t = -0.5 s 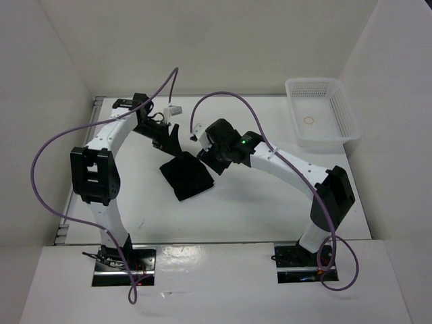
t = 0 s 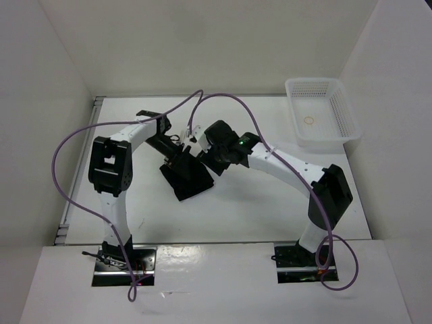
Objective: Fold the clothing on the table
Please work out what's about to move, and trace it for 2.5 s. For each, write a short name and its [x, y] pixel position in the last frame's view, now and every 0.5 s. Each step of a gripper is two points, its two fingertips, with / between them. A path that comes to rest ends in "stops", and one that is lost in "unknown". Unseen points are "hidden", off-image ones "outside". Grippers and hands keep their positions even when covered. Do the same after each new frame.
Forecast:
black folded cloth: [187, 176] [183, 177] [180, 178] stops
robot's left gripper: [184, 175]/[189, 178] [172, 178]/[176, 179] [161, 161]/[168, 165] [109, 130]/[132, 134] [109, 160]/[131, 159] [91, 158]/[117, 156]
robot's right gripper: [213, 169]/[221, 158] [215, 172]/[222, 161] [219, 168]/[227, 157] [256, 142]/[270, 134] [270, 144]/[292, 137] [278, 140]/[302, 137]

